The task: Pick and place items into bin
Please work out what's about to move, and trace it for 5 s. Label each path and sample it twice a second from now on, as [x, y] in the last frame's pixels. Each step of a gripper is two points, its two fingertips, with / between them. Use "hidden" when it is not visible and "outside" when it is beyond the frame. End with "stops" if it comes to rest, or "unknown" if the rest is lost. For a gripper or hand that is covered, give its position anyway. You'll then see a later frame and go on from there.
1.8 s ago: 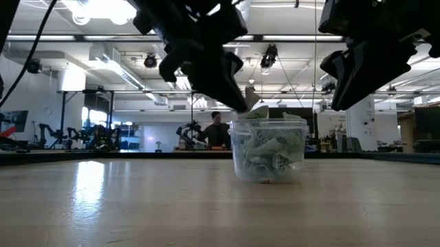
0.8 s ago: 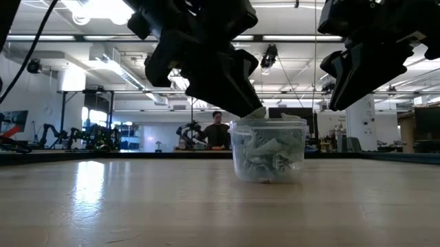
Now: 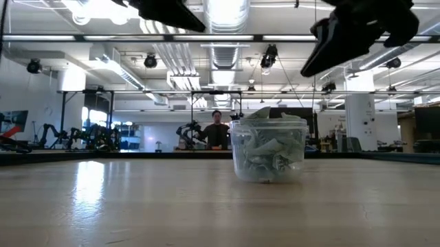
robot's left gripper: [203, 33]/[198, 31] [147, 11]/[143, 5] [128, 40]/[126, 37] [116, 58]/[113, 55] [110, 70]/[106, 68] [109, 73]/[105, 71] [109, 71]/[105, 69] [109, 71]/[105, 68] [109, 70]/[104, 68] [109, 74]/[104, 71] [98, 66]/[83, 61]
robot's right gripper: [306, 77]/[304, 77] [288, 27]/[286, 27] [296, 46]/[295, 47] [307, 62]/[305, 63] [317, 65]/[315, 66] [325, 43]/[324, 44] [342, 36]/[339, 37] [347, 34]/[345, 35] [349, 49]/[347, 50] [349, 64]/[347, 66] [349, 66]/[347, 67]

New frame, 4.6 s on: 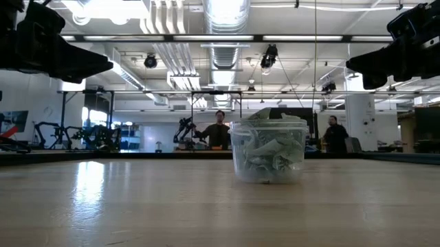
robot's left gripper: [109, 74]/[104, 71] [98, 65]/[82, 61] [102, 67]/[88, 63] [104, 76]/[90, 73] [105, 82]/[91, 79] [105, 85]/[90, 83] stops

